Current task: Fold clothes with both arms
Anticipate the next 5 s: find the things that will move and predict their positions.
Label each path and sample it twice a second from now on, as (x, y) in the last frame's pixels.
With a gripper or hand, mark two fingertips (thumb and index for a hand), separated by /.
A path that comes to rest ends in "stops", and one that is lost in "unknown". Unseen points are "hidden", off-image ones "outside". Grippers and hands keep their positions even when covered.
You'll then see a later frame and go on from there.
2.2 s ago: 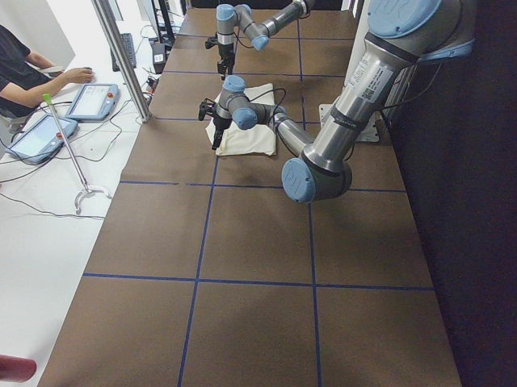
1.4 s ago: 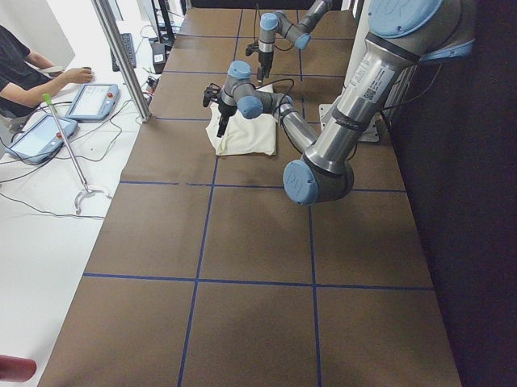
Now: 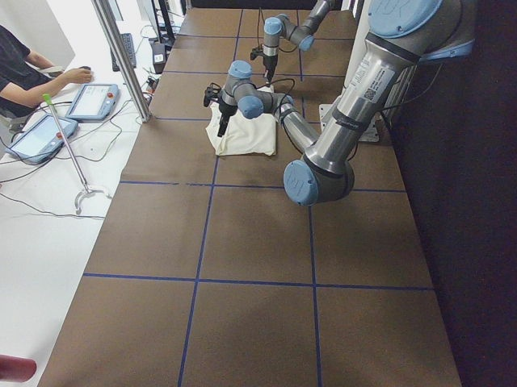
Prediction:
cream cloth garment: (243, 119) (252, 114) (262, 111) (269, 108) (269, 108) (269, 108) (269, 108) (269, 108) (268, 110) (264, 113) (253, 117)
robot's left gripper: (219, 137)/(223, 122) (219, 137)/(223, 122) (219, 137)/(223, 122) (229, 139)/(231, 124) (256, 144)/(252, 130) (268, 143)/(262, 132) (276, 143)/(270, 134) (273, 144)/(270, 139) (267, 140)/(267, 140) (237, 144)/(237, 144) (208, 138)/(207, 138)
robot's right gripper: (268, 87)/(269, 87) (287, 81)/(287, 81) (312, 84)/(312, 84) (302, 84)/(305, 78) (285, 78)/(291, 73) (283, 79)/(289, 74) stops

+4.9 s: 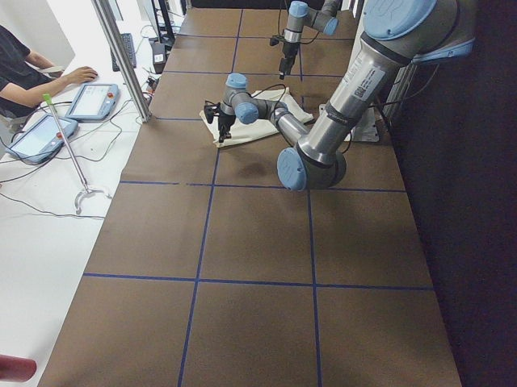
cream cloth garment: (255, 116) (243, 119) (238, 120) stops
black computer mouse: (89, 76) (89, 76) (90, 76) (89, 75) (88, 75) (86, 74) (87, 72) (92, 70) (94, 69) stops
robot's left gripper: (212, 140)/(212, 139) (194, 137)/(194, 136) (185, 140)/(186, 134) (185, 142)/(185, 126) (199, 141)/(201, 125) (203, 142)/(205, 125) (204, 142)/(206, 125) (205, 142)/(208, 126) (207, 142)/(209, 126) (209, 141)/(212, 125) (211, 140)/(213, 124)
robot's right gripper: (282, 80)/(287, 75) (281, 81)/(287, 76) (279, 81)/(285, 76) (273, 84)/(279, 79) (271, 94)/(274, 85) (276, 102)/(274, 91) (281, 107)/(279, 95) (282, 106)/(280, 94) (278, 103)/(277, 91) (271, 96)/(270, 84) (264, 88)/(263, 77)

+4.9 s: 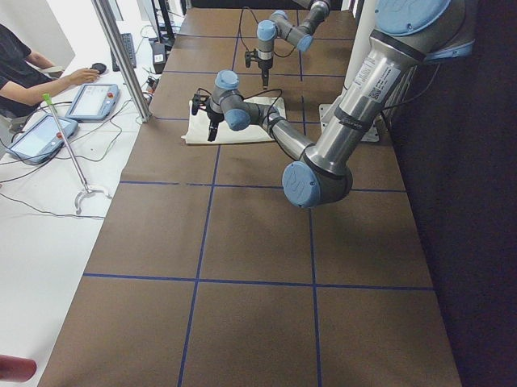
black computer mouse: (98, 69) (95, 70) (93, 71) (90, 70) (86, 69) (86, 70) (88, 73) stops
robot's left gripper: (210, 141)/(212, 125) (236, 134)/(233, 117) (276, 134)/(268, 120) (285, 138)/(276, 127) (288, 140)/(281, 131) (289, 139)/(283, 132) (289, 140)/(284, 134) (287, 137)/(287, 137) (290, 130)/(289, 129) stops
robot's right gripper: (265, 89)/(265, 78) (259, 83)/(259, 73) (259, 81)/(259, 72) (259, 80)/(259, 72) (259, 80)/(259, 72) (259, 80)/(259, 72) (259, 80)/(259, 72) (259, 80)/(259, 72) (263, 84)/(267, 76) (273, 95)/(282, 88) (279, 100)/(288, 93)

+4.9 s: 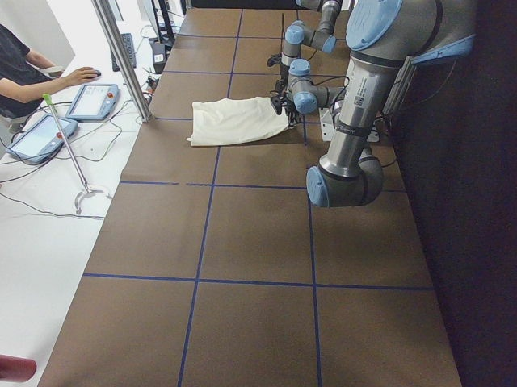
cream cloth garment: (240, 121) (240, 121) (240, 121) (240, 121) (240, 121) (240, 121) (241, 120) (248, 118) (255, 117) (253, 116) (244, 117)
hand on the right: (90, 69)/(99, 71) (66, 73)/(74, 75) (50, 76)/(57, 78) (49, 76)/(56, 79) outside outside outside outside outside outside outside
robot's left gripper: (290, 126)/(290, 126) (291, 126)/(290, 125) (291, 126)/(290, 125) (291, 125)/(290, 125) (291, 126)/(290, 125) (291, 126)/(291, 125) (291, 126)/(291, 125) (294, 122)/(293, 121) (305, 116)/(305, 115) (286, 113)/(286, 112) (249, 116)/(249, 115)
robot's right gripper: (278, 98)/(287, 92) (281, 103)/(289, 95) (278, 104)/(286, 96) (278, 105)/(286, 97) (278, 105)/(285, 98) (279, 103)/(281, 101) (278, 102)/(278, 102) (284, 94)/(285, 94) (295, 90)/(295, 89) (274, 86)/(274, 85) (248, 84)/(248, 83)

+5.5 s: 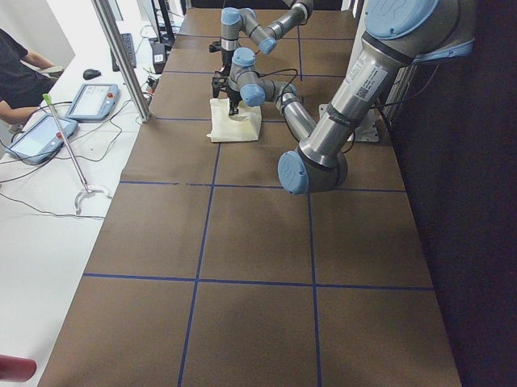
robot's left gripper: (227, 115)/(227, 114) (219, 121)/(219, 121) (217, 125)/(217, 124) (206, 131)/(206, 119) (214, 132)/(215, 115) (230, 133)/(229, 116) (240, 134)/(240, 117) (256, 134)/(255, 116) (268, 127)/(267, 109) (262, 129)/(261, 110) (212, 154)/(217, 135)
robot's right gripper: (225, 89)/(226, 88) (218, 93)/(219, 92) (217, 93)/(219, 92) (207, 86)/(216, 81) (203, 80)/(213, 75) (201, 77)/(211, 71) (200, 76)/(211, 71) (200, 76)/(211, 70) (201, 75)/(211, 70) (203, 68)/(213, 63) (212, 46)/(217, 38)

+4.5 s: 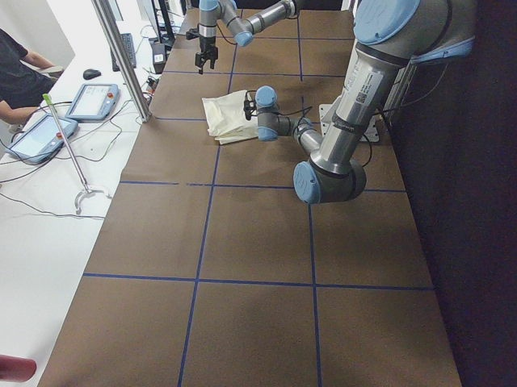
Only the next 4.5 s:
robot's left gripper: (262, 128)/(262, 110) (213, 154)/(218, 134) (174, 191)/(187, 172) (159, 233)/(179, 213) (173, 253)/(194, 233) (198, 279)/(214, 254) (201, 282)/(215, 255) (201, 281)/(215, 254) (202, 282)/(216, 255) (205, 282)/(213, 253)
robot's right gripper: (203, 68)/(213, 64) (212, 46)/(217, 38) (228, 20)/(228, 12) (245, 8)/(245, 1) (253, 7)/(252, 2) (255, 8)/(255, 3) (256, 8)/(255, 3) (253, 5)/outside stops

